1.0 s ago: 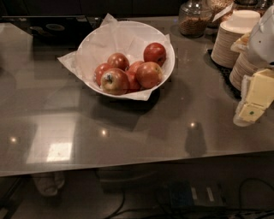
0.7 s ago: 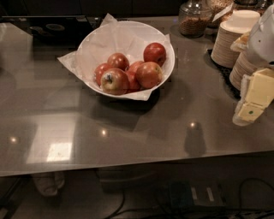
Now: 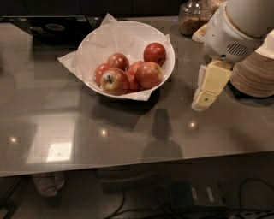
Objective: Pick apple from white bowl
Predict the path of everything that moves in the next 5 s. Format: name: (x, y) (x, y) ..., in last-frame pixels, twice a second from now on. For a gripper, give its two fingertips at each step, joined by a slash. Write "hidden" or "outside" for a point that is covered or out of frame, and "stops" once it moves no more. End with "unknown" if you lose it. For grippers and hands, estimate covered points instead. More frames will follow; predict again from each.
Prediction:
robot gripper: (197, 108)/(194, 38) (183, 102)/(179, 32) (182, 101)/(179, 32) (172, 98)/(174, 31) (163, 90)/(167, 38) (159, 81)/(162, 49) (158, 81)/(161, 48) (154, 80)/(159, 47) (151, 79)/(154, 47) (147, 80)/(151, 51) (145, 83)/(148, 55)

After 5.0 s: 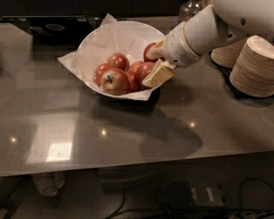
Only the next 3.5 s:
red-yellow apple: (149, 75) (149, 74) (149, 74) (149, 74) (149, 74) (149, 74) (149, 68) (144, 52)
dark red apple: (155, 54) (154, 53) (153, 52) (153, 51) (153, 51) (153, 51) (152, 51) (153, 66)
robot gripper: (145, 83)/(148, 55) (143, 86)/(146, 59) (142, 86)/(146, 60) (141, 86)/(146, 61) (141, 86)/(146, 62) (142, 86)/(146, 61) (140, 79)/(144, 55) (136, 65)/(138, 39)

